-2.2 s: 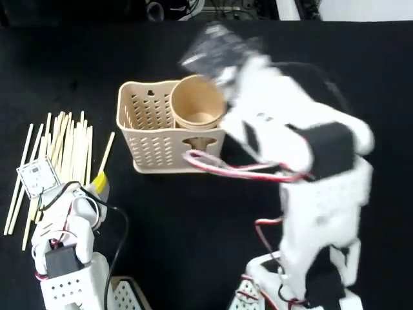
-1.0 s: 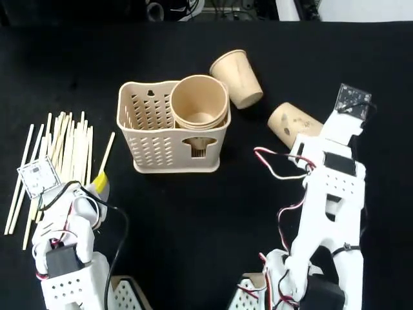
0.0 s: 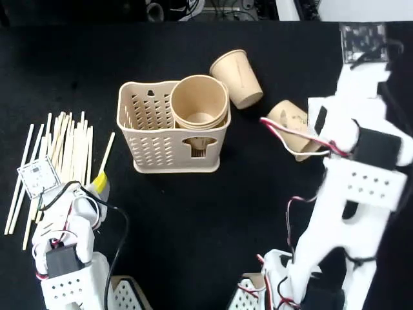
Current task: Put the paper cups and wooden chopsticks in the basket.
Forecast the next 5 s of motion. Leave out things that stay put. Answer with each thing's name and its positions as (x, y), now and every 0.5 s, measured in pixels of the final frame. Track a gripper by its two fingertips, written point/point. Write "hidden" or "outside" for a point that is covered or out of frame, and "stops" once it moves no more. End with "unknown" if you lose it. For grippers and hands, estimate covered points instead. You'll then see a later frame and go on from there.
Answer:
brown paper cup: (294, 129) (294, 127) (294, 126) (304, 114) (305, 76) (253, 53) (219, 68) (218, 72) (215, 84) (210, 95) (210, 102)
right gripper: (325, 118)/(346, 118) (316, 127)/(331, 126) (307, 136)/(317, 134) (309, 133)/(316, 131) (308, 108)/(315, 104) (264, 90)/(271, 85) (235, 100)/(241, 95) (234, 106)/(241, 100) (229, 118)/(236, 113) (226, 130)/(233, 124) (228, 137)/(236, 131)

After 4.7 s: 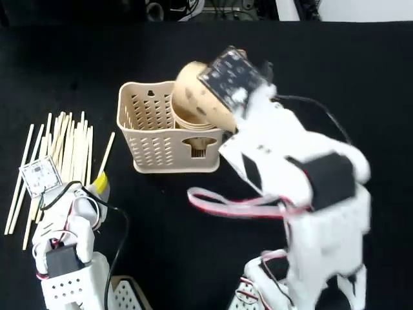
brown paper cup: (208, 97) (212, 105) (211, 105) (209, 105) (204, 105) (200, 104) stops
right gripper: (226, 132)/(234, 126) (230, 141)/(237, 134) (228, 136)/(236, 130) (220, 126)/(235, 118) (208, 111)/(236, 101) (195, 96)/(237, 83) (253, 87)/(289, 74) (253, 95)/(278, 89) (240, 90)/(263, 85) (234, 88)/(255, 81) (234, 88)/(255, 82)

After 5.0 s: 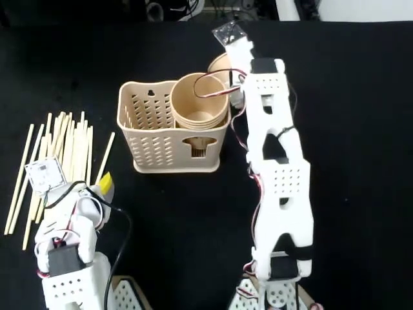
brown paper cup: (235, 80) (242, 88) (283, 116) (332, 145) (349, 162) (351, 164) (358, 168) (355, 169) stops
right gripper: (234, 88)/(255, 82) (245, 94)/(262, 83) (291, 117)/(304, 104) (345, 141)/(358, 128) (350, 147)/(368, 137) (323, 136)/(345, 134) (333, 139)/(354, 139) (349, 147)/(369, 147) (342, 144)/(363, 150) (350, 150)/(369, 154) (357, 150)/(376, 152)

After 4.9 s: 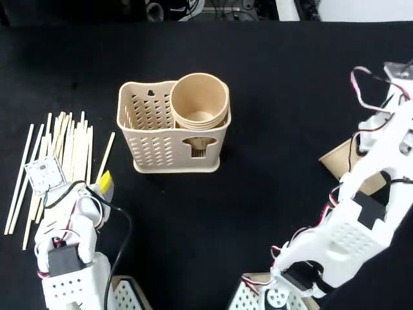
brown paper cup: (353, 168) (353, 168) (359, 170) (362, 174) (364, 178) (366, 181) (367, 180) (369, 178) (374, 181) (382, 175) (352, 148)
right gripper: (361, 152)/(379, 153) (341, 142)/(361, 147) (371, 149)/(388, 149) (375, 153)/(389, 148) (378, 157)/(390, 148) (382, 160)/(391, 148) (383, 159)/(391, 147) (384, 159)/(391, 147) (392, 163)/(398, 153) (401, 159)/(405, 152) (378, 130)/(383, 125)

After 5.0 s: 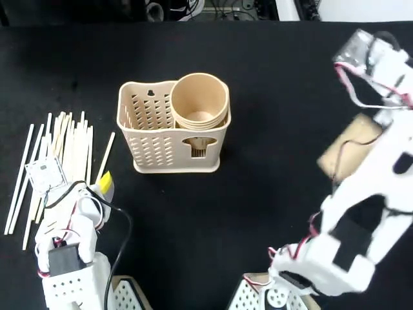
brown paper cup: (352, 148) (343, 139) (338, 133) (336, 136) (332, 143) (332, 156) (343, 159) (354, 124) (346, 87) (296, 73) (237, 65)
right gripper: (378, 130)/(383, 125) (378, 140)/(388, 130) (375, 144)/(387, 130) (368, 144)/(379, 129) (362, 150)/(372, 134) (361, 158)/(369, 146) (373, 158)/(377, 151) (384, 138)/(390, 133) (383, 119)/(388, 113) (336, 98)/(341, 91) (279, 76)/(285, 68)

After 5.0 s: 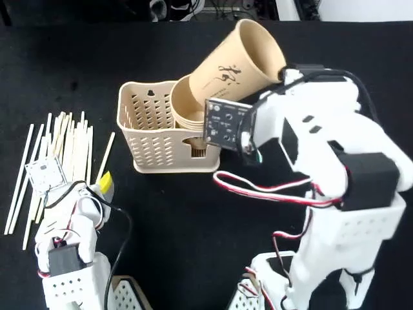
brown paper cup: (237, 65) (229, 66) (208, 79) (211, 81) (203, 93) (199, 100) stops
pile of wooden chopsticks: (61, 172) (61, 172) (61, 172) (61, 172) (61, 172) (61, 172) (61, 172) (61, 172) (59, 172) (52, 169) (52, 169)
left gripper: (103, 174)/(109, 171) (103, 174)/(109, 171) (103, 174)/(109, 171) (103, 174)/(109, 171) (103, 174)/(109, 171) (103, 174)/(110, 172) (83, 173)/(90, 171) (49, 157)/(83, 160) (49, 153)/(82, 158) (55, 146)/(76, 149) (49, 122)/(61, 122)
right gripper: (279, 76)/(285, 68) (267, 73)/(272, 66) (246, 81)/(252, 73) (249, 83)/(255, 76) (244, 86)/(258, 67) (274, 103)/(308, 77) (302, 134)/(319, 130) (286, 166)/(294, 165) stops

